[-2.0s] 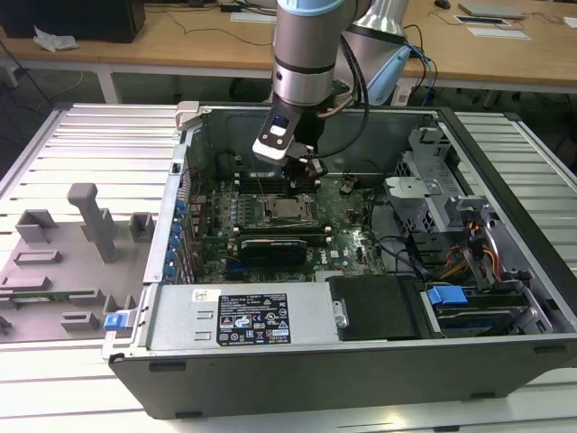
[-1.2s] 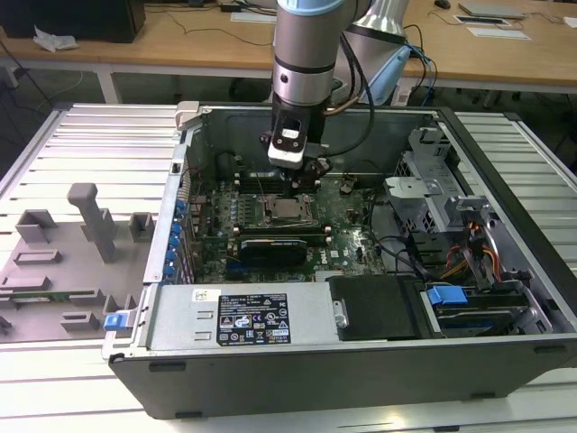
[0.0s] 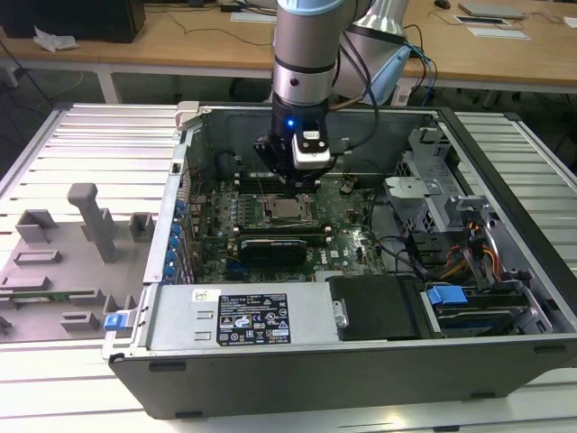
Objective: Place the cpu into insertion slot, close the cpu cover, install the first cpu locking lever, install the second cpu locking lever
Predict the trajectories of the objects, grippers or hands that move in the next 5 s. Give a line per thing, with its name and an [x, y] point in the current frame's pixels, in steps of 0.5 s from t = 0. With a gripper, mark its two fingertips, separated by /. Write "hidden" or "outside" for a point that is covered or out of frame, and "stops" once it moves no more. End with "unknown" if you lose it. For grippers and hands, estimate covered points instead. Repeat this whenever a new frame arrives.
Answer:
gripper: [291, 195]/[291, 195] [291, 195]/[291, 195] [292, 195]/[291, 195] [292, 195]/[292, 195] [293, 197]/[292, 197] [293, 199]/[292, 199] [292, 199]/[292, 199] [285, 199]/[285, 199] [282, 201]/[281, 201] [277, 202]/[276, 202] [275, 205]/[274, 205]

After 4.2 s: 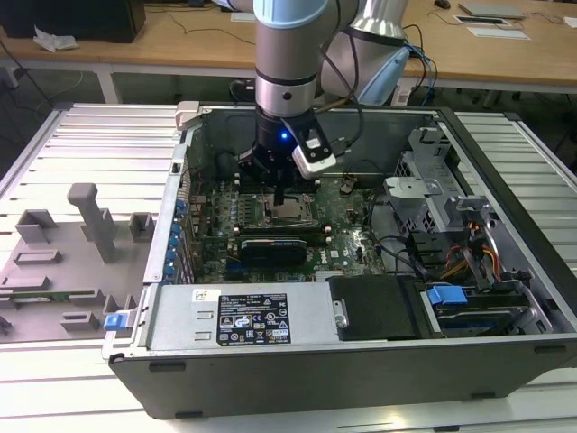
gripper: [279, 201]/[279, 201] [276, 204]/[275, 204] [273, 206]/[273, 206] stops

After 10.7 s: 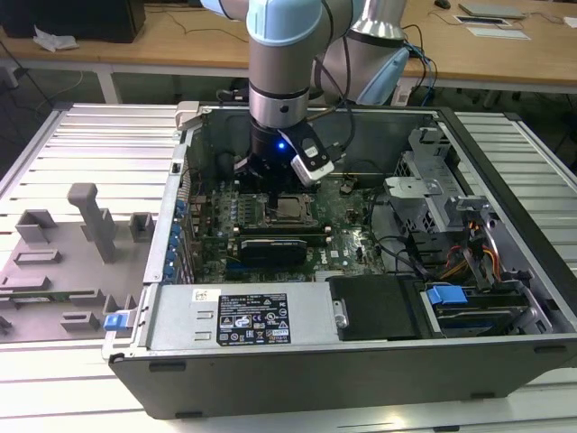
gripper: [273, 205]/[273, 205] [285, 205]/[285, 205] [288, 203]/[288, 203] [289, 194]/[288, 195] [289, 191]/[289, 191] [289, 191]/[289, 191] [289, 191]/[289, 191] [286, 191]/[285, 191] [276, 191]/[275, 191] [261, 191]/[260, 191] [251, 190]/[250, 190]

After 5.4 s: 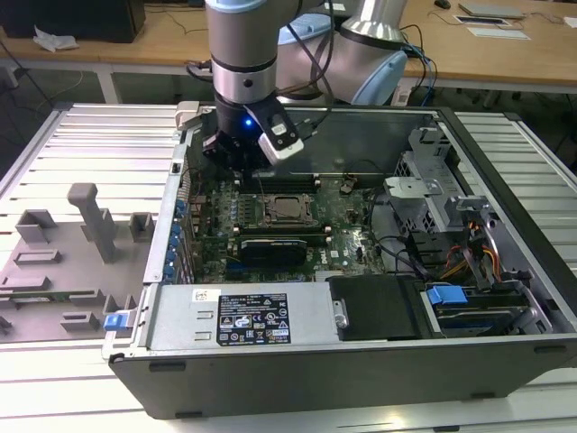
second metal cpu locking lever: [261, 185] [261, 185] [261, 185] [261, 185] [262, 183] [274, 185] [283, 187] stops
gripper: [248, 185]/[248, 185] [247, 175]/[247, 175] [247, 172]/[247, 172] [247, 171]/[247, 171] [253, 171]/[252, 171] [263, 171]/[263, 171] [270, 171]/[269, 171] [276, 172]/[276, 172] [281, 172]/[280, 173] [285, 178]/[284, 178] [288, 181]/[287, 181]

